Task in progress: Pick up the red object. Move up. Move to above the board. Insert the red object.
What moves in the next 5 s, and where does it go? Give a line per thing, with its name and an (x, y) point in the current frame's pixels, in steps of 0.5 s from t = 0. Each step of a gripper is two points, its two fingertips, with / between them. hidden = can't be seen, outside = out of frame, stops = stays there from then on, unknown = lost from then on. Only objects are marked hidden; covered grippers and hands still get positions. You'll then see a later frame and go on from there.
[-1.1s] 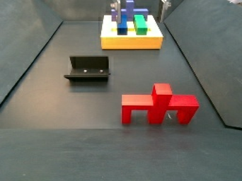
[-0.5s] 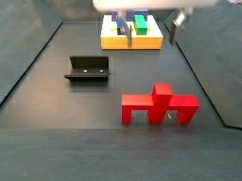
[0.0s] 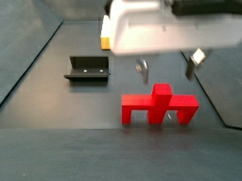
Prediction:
red three-legged block: (160, 104) (160, 104) (160, 104) (161, 104) (159, 102) (158, 101) (158, 102) (167, 70) (173, 36) (163, 2) (146, 0)
gripper: (145, 82)/(187, 79) (144, 99)/(187, 97) (141, 95)/(184, 95) (141, 94)/(182, 93) (149, 89)/(167, 89) (149, 90)/(168, 90) (148, 90)/(167, 90) (150, 72)/(171, 72) outside outside outside

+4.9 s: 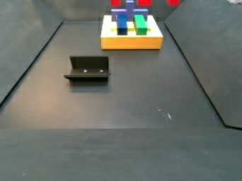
red three-legged block: (146, 0) hidden hidden hidden (130, 4) (131, 7) (132, 10) (133, 12) (132, 15) (131, 17) (132, 17)
gripper: outside outside outside outside outside outside outside outside (126, 4)/(136, 4) stops

